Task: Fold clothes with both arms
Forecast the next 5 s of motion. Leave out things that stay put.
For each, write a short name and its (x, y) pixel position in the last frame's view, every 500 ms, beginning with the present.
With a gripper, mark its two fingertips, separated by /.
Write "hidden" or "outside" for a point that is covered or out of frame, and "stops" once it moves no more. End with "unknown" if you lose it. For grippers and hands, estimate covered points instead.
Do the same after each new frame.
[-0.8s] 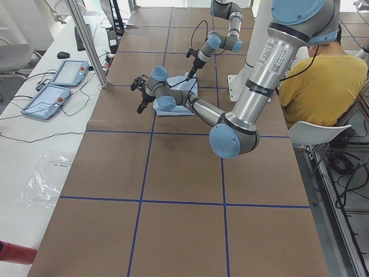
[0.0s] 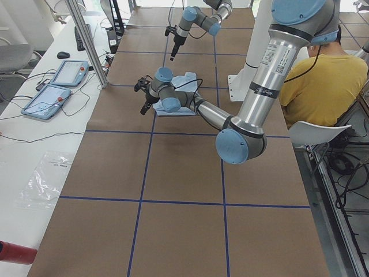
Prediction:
robot's left gripper: (143, 114)/(150, 104) (146, 120)/(155, 111) (134, 138)/(148, 130) (130, 171)/(146, 160) (140, 199)/(152, 181) (150, 203)/(158, 183) stops
robot's right gripper: (171, 60)/(173, 53) (164, 36)/(164, 29) (172, 15)/(170, 8) (189, 8)/(187, 3) stops

